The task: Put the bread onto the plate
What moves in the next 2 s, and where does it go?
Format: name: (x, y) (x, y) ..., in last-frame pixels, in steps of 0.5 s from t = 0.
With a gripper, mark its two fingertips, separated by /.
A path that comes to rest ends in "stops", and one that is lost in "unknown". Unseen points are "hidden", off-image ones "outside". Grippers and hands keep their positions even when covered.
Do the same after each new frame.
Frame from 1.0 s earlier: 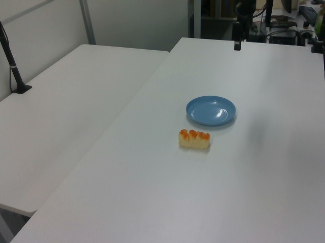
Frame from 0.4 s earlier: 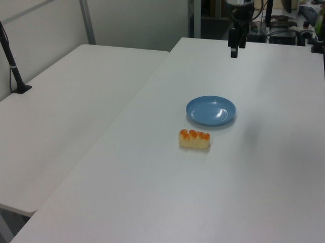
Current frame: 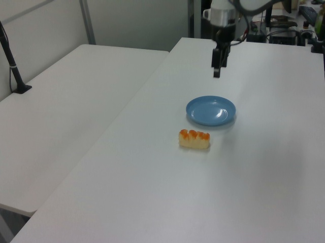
bread loaf: (194, 139) (194, 139) (193, 139) (192, 135) (204, 114)
gripper: (223, 68)/(216, 78) (207, 111)/(202, 124) (201, 133)/(194, 147) (194, 134)/(192, 140) (208, 100)/(205, 105)

